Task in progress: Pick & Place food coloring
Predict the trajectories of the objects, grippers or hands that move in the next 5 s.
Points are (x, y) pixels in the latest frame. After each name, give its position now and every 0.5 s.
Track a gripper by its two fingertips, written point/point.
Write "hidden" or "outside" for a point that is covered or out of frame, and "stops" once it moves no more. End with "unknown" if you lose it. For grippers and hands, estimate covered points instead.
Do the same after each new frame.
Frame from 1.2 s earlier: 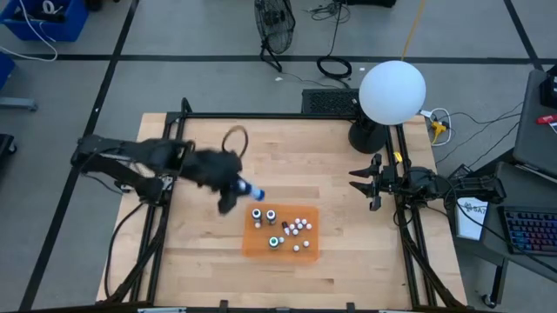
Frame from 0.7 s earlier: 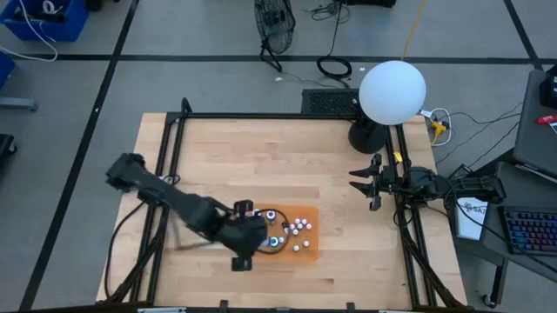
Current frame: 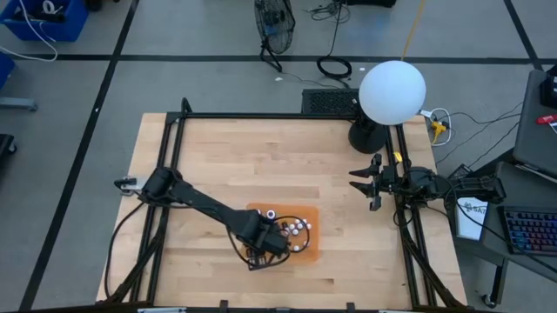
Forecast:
robot's left gripper: (255, 238)/(256, 248) (250, 211)/(251, 235) (224, 144)/(226, 173) (202, 155)/(188, 190) (227, 149)/(221, 175) (191, 145)/(186, 171) (204, 141)/(207, 161) (214, 152)/(216, 170) (217, 158)/(220, 176) (219, 160)/(222, 180) (220, 156)/(225, 176)

